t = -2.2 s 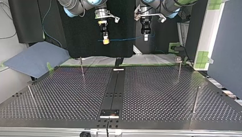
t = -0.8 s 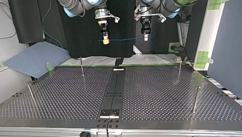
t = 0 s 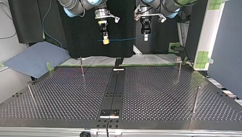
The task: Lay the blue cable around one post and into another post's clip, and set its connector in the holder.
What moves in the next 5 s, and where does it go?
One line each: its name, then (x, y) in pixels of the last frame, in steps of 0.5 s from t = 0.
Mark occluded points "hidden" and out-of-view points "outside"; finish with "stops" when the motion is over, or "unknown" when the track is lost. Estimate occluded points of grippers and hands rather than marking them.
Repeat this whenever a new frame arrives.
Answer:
blue cable: (135, 38) (135, 38) (135, 38) (135, 38) (135, 38) (136, 38) (137, 37) (137, 37) (137, 38) (138, 42) (138, 47)
robot's left gripper: (146, 40) (146, 40) (146, 40) (146, 40) (146, 40) (146, 40) (148, 41) (148, 41) (148, 41) (148, 45) (153, 51)
robot's right gripper: (106, 41) (106, 41) (106, 41) (106, 41) (106, 41) (107, 41) (107, 40) (107, 40) (107, 40) (110, 44) (107, 49)

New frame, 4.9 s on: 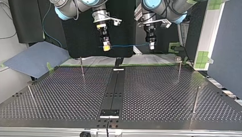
blue cable: (138, 45) (138, 55) (144, 59) (154, 64) (164, 72) (169, 79) (173, 86) (177, 90) (179, 93) (181, 96) (181, 96)
robot's left gripper: (152, 48) (160, 59) (175, 64) (196, 72) (222, 81) (216, 89) (226, 98) (230, 102) (241, 108) (231, 108) (227, 106)
robot's right gripper: (107, 48) (104, 57) (104, 60) (108, 65) (116, 71) (123, 79) (129, 84) (135, 91) (141, 96) (138, 96) (136, 95)

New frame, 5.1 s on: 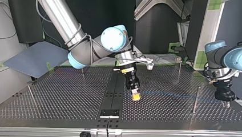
blue cable: (180, 96) (176, 95) (171, 94) (167, 91) (163, 91) (160, 91) (154, 91) (149, 88) (144, 85) (142, 85) (141, 82)
robot's left gripper: (227, 106) (217, 103) (211, 102) (206, 102) (209, 99) (205, 98) (203, 98) (202, 98) stops
robot's right gripper: (136, 95) (133, 94) (128, 90) (126, 84) (122, 80) (112, 78) (100, 75) (87, 72) (76, 65) (70, 57) (62, 50)

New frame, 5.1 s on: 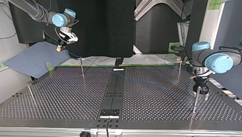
blue cable: (141, 81) (141, 73) (141, 74) (140, 75) (141, 73) (142, 70) (141, 70) (139, 70) (140, 72) (141, 73) (141, 73)
robot's left gripper: (201, 98) (201, 98) (201, 98) (201, 98) (201, 98) (200, 98) (200, 97) (201, 93) (205, 81) (213, 83) (234, 92)
robot's right gripper: (61, 49) (60, 38) (63, 36) (61, 37) (61, 35) (65, 41) (59, 45) (50, 51) (45, 55) (46, 55) (47, 55)

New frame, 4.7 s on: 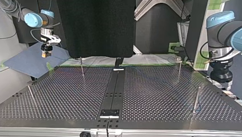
robot's left gripper: (222, 86) (232, 94) (212, 82) (206, 76) (206, 79) (207, 79) (210, 78) (209, 78) (208, 78) (188, 81) (168, 74)

